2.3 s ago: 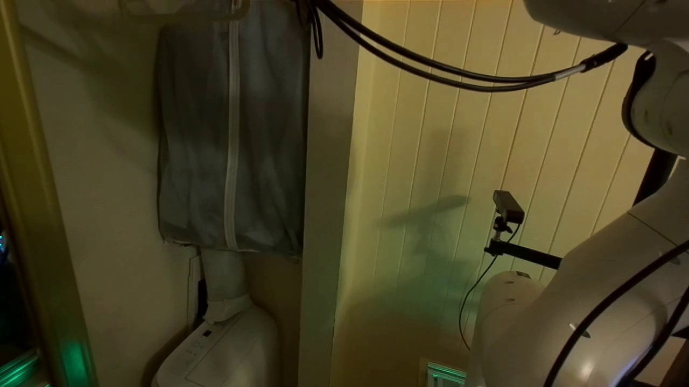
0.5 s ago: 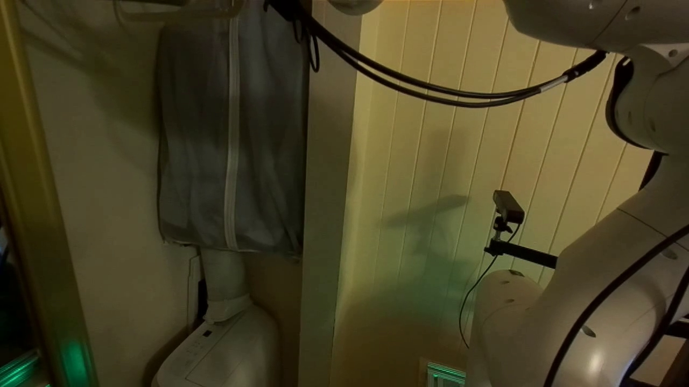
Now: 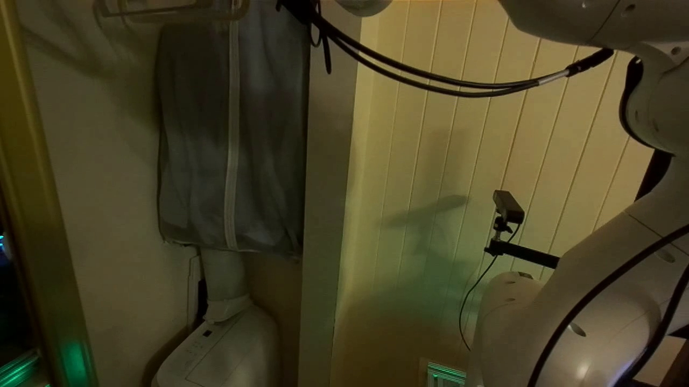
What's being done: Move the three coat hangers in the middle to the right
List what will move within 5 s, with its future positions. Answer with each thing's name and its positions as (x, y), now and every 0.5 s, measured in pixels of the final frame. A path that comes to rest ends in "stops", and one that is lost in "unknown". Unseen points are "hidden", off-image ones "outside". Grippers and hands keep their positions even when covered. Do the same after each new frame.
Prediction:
white plastic coat hanger: (170, 4) (189, 8) (186, 9) (181, 9) (177, 8) (175, 8) (176, 8) (179, 8) (185, 9) (201, 11) (185, 9)
white plastic coat hanger: hidden hidden hidden (178, 3) (171, 4) (166, 4) (170, 4) (174, 6) (183, 8) (203, 10) (183, 8)

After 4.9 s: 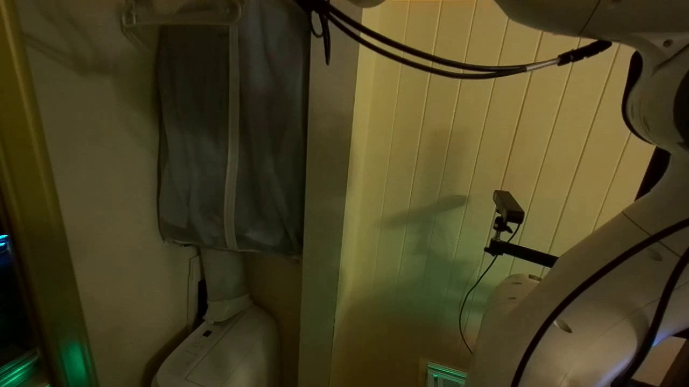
white plastic coat hanger: (183, 9) (199, 12) (197, 11) (195, 11) (192, 11) (191, 11) (189, 11) (195, 11) (201, 11) stops
white plastic coat hanger: (181, 8) (197, 9) (194, 9) (190, 9) (186, 9) (186, 9) (185, 9) (193, 9) (201, 9) (208, 10) (202, 9)
teal plastic coat hanger: hidden hidden hidden hidden hidden hidden (164, 3) (180, 6) (196, 8) (210, 11) (200, 11)

